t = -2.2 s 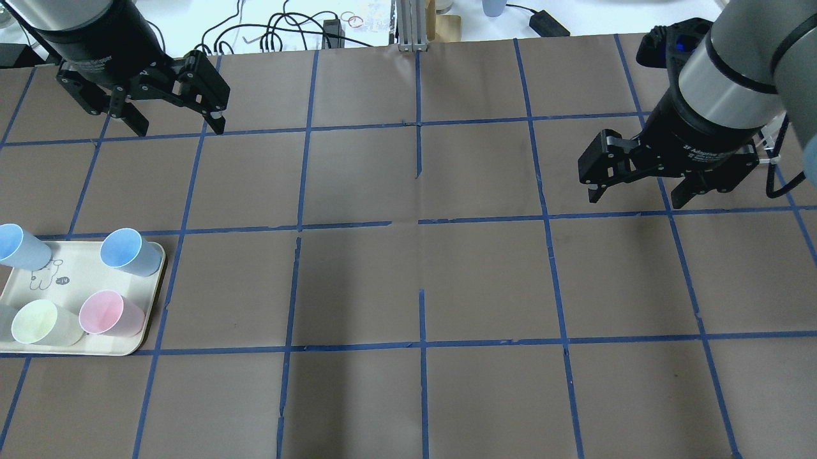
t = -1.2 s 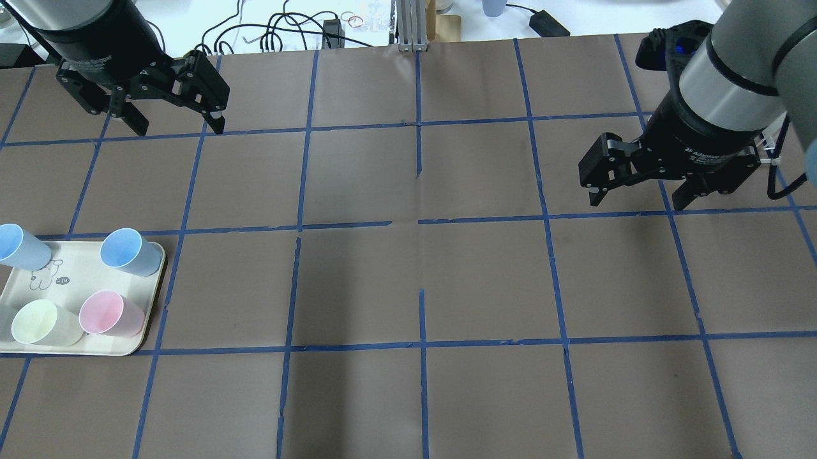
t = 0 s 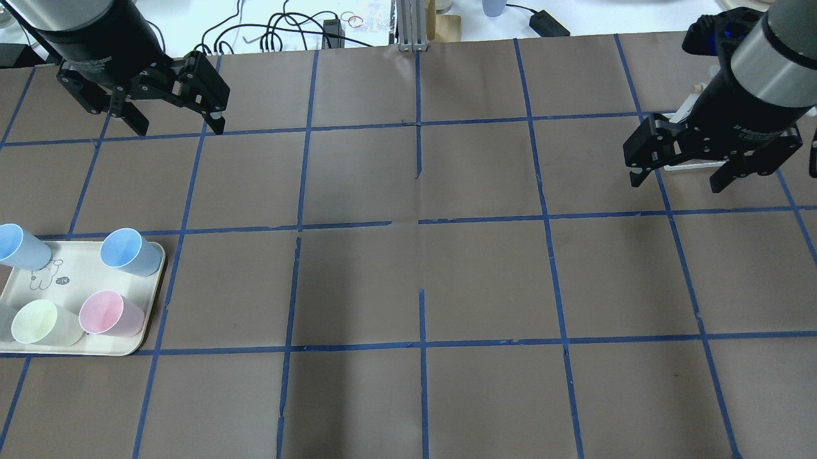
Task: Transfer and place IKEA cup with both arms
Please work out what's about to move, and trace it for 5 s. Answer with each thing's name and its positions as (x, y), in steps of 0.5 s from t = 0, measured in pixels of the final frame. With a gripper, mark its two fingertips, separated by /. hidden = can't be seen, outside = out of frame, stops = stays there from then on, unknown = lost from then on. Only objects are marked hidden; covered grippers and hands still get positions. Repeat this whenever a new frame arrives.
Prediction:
yellow plastic cup: hidden (712, 136) (712, 136) (712, 136) (712, 136) (712, 136) (712, 136) (712, 136) (713, 135) (714, 133) (725, 122)
robot's right gripper: (650, 171)/(723, 175) (699, 142)/(767, 137) (729, 125)/(790, 111) (718, 122)/(771, 104) (720, 122)/(772, 106) (720, 119)/(772, 106) (712, 122)/(762, 110) (708, 126)/(757, 114) (708, 126)/(753, 115) (715, 121)/(750, 112) (728, 109)/(765, 99)

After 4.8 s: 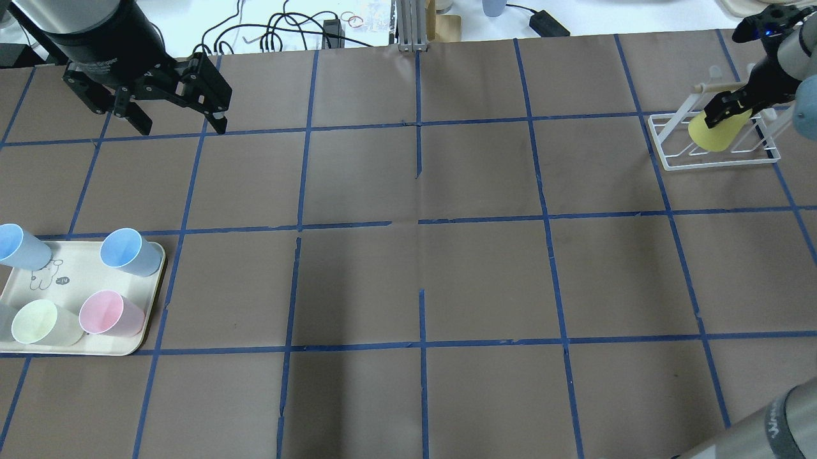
yellow plastic cup: (719, 126) (734, 115) (676, 117) (576, 127) (482, 133) (420, 122) (357, 111) (356, 112) (355, 113) (351, 111) (347, 109)
robot's left gripper: (152, 130)/(221, 129) (150, 127)/(220, 125) (143, 125)/(214, 124) (143, 120)/(214, 116) (179, 147)/(235, 123) (219, 167)/(238, 119) (257, 162)/(249, 101) (281, 175)/(276, 115) (300, 189)/(298, 130) (314, 183)/(310, 123) (321, 175)/(315, 116)
robot's right gripper: (721, 115)/(756, 106) (740, 100)/(779, 89) (748, 90)/(792, 78) (622, 101)/(667, 98) (468, 121)/(509, 131) (372, 94)/(406, 129) (362, 89)/(380, 136) (363, 89)/(377, 137) (362, 90)/(375, 138) (358, 87)/(371, 136) (356, 84)/(368, 134)

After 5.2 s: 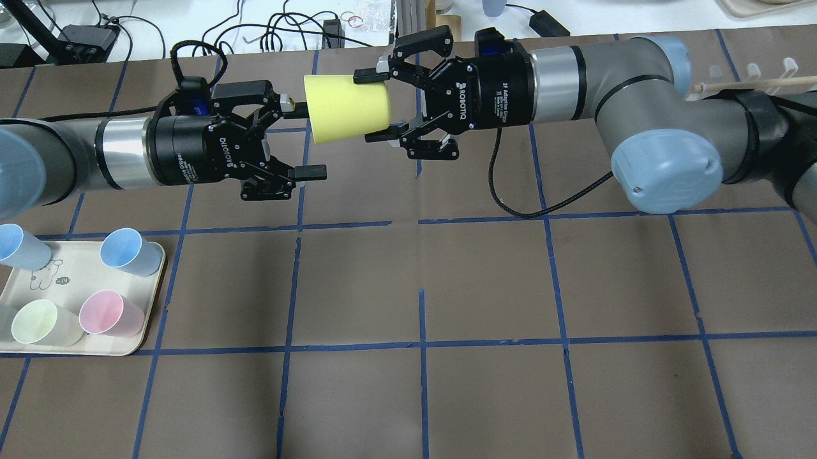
yellow plastic cup: (346, 108) (347, 110) (346, 110) (344, 110) (344, 108) (344, 105) (345, 116) (320, 157) (222, 204) (78, 214) (66, 231)
robot's left gripper: (329, 170)/(322, 112) (336, 160)/(329, 109) (340, 150)/(337, 121) (340, 135)/(340, 133) (337, 131)/(337, 130) (335, 130)/(335, 128) (335, 133)/(334, 131) (311, 185)/(312, 184) (179, 217)/(180, 217) (36, 209)/(37, 209) (16, 227)/(17, 227)
robot's right gripper: (355, 84)/(366, 135) (355, 86)/(366, 136) (355, 87)/(366, 137) (351, 90)/(363, 141) (355, 78)/(368, 141) (387, 51)/(397, 125) (467, 13)/(466, 88) (489, 35)/(502, 104) (515, 100)/(553, 153) (550, 162)/(611, 188) (582, 193)/(654, 204)

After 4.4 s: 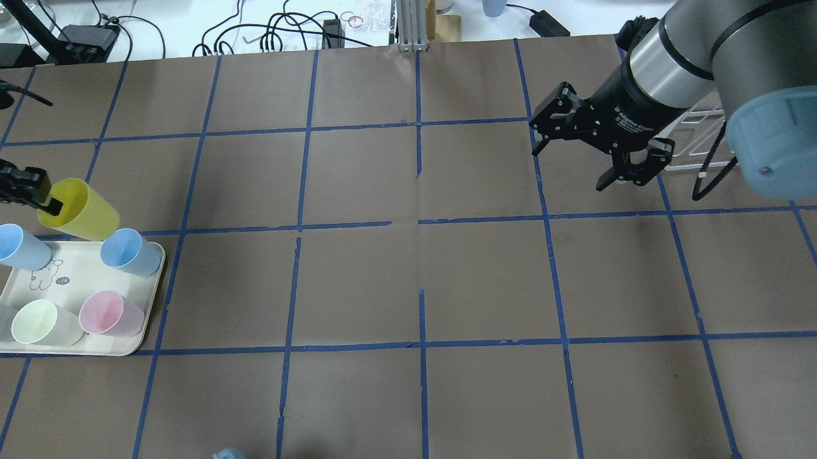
yellow plastic cup: (80, 210) (68, 228) (58, 244) (67, 249) (73, 251) stops
robot's left gripper: (60, 210)/(61, 210) (11, 223)/(12, 224) (39, 238)/(40, 238) (54, 245)/(54, 246) (58, 247)/(60, 248) (44, 241)/(66, 246) (38, 204)/(71, 206) (110, 168)/(167, 168) (181, 154)/(249, 153) (177, 147)/(245, 142) (158, 141)/(227, 135)
robot's right gripper: (539, 148)/(596, 181) (576, 188)/(647, 201) (591, 203)/(665, 210) (594, 200)/(668, 206) (591, 202)/(665, 208) (592, 201)/(665, 207) (592, 201)/(666, 205) stops

